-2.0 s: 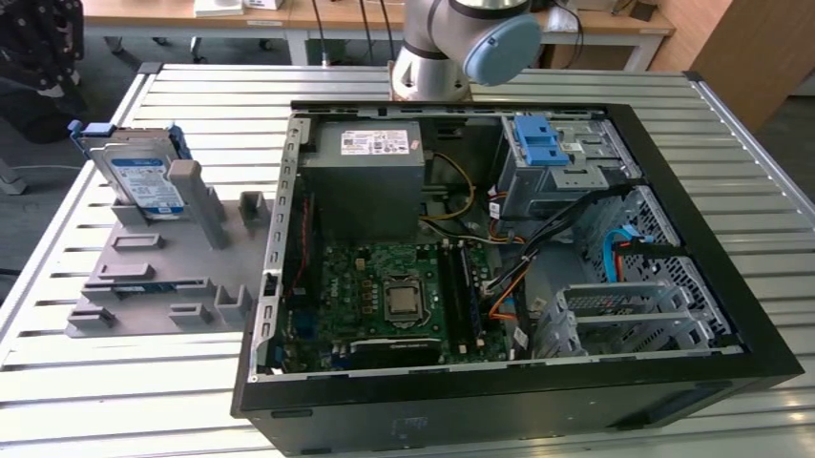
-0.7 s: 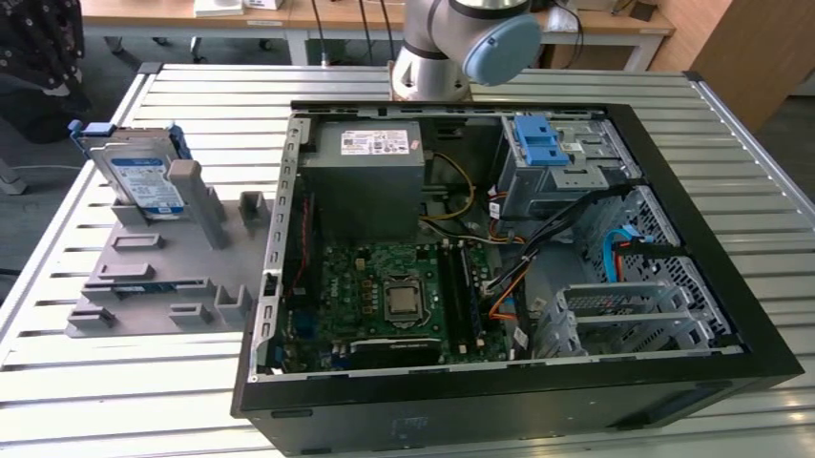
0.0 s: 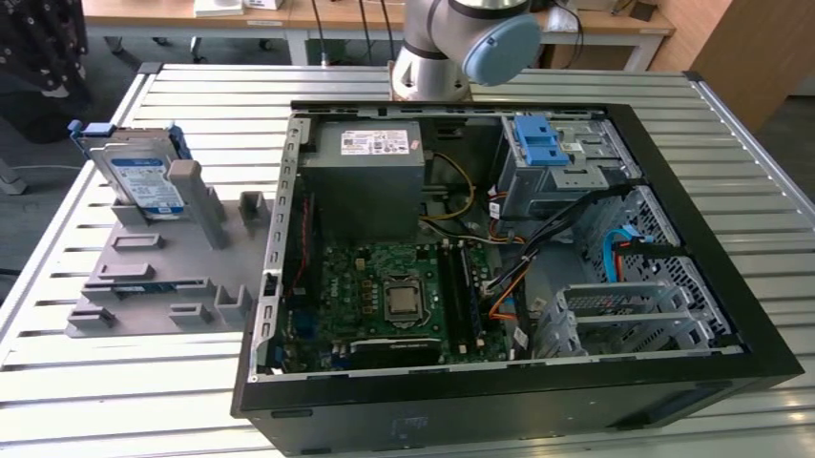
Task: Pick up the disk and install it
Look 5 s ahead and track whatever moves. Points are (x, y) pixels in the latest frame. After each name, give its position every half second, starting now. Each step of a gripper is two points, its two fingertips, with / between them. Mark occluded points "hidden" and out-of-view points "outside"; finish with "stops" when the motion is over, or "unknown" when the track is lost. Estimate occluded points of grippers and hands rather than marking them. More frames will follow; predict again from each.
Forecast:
gripper: (82, 105)/(78, 109) (86, 99)/(73, 114) (90, 91)/(66, 119) (92, 90)/(65, 122) (94, 93)/(67, 125) (95, 96)/(69, 127) (96, 97)/(70, 129) (97, 98)/(70, 129) (98, 100)/(72, 131) stops

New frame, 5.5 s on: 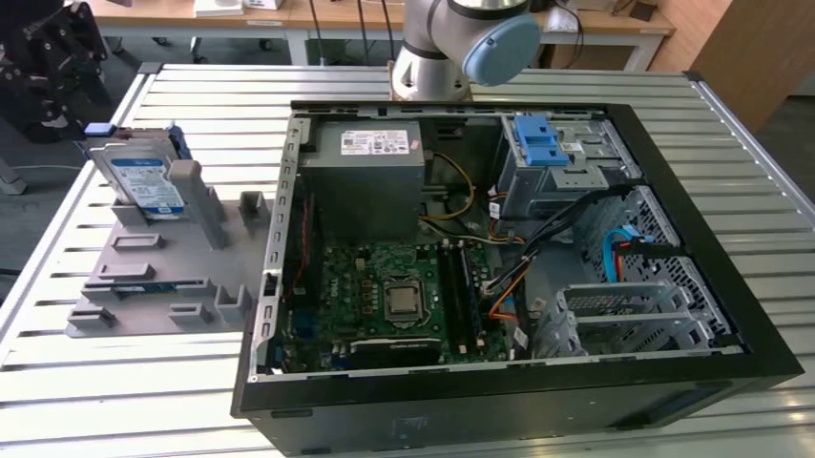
gripper: (102, 106)/(76, 138) (103, 108)/(77, 140) (105, 111)/(80, 142) (107, 113)/(82, 144) (110, 116)/(86, 148) (111, 117)/(87, 148) (111, 119)/(87, 150) (110, 121)/(86, 152) stops

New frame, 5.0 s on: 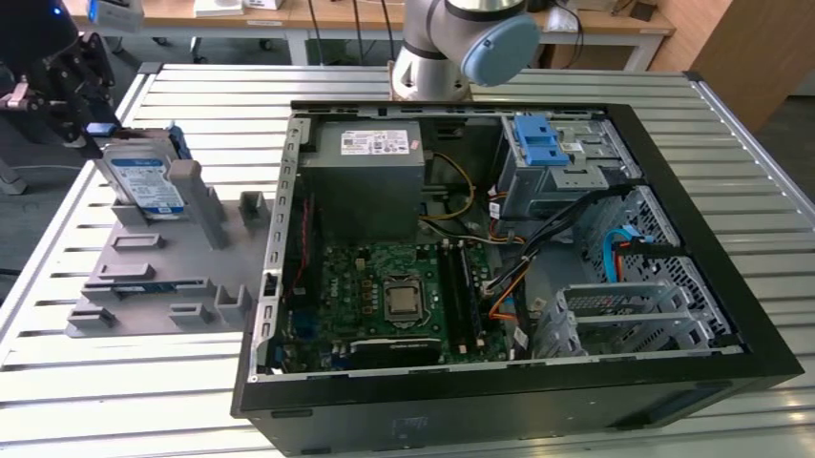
gripper: (111, 127)/(91, 157) (111, 131)/(94, 157) (111, 135)/(97, 157) (112, 136)/(98, 158) (113, 136)/(99, 158) (114, 136)/(100, 158) (115, 138)/(101, 159) stops

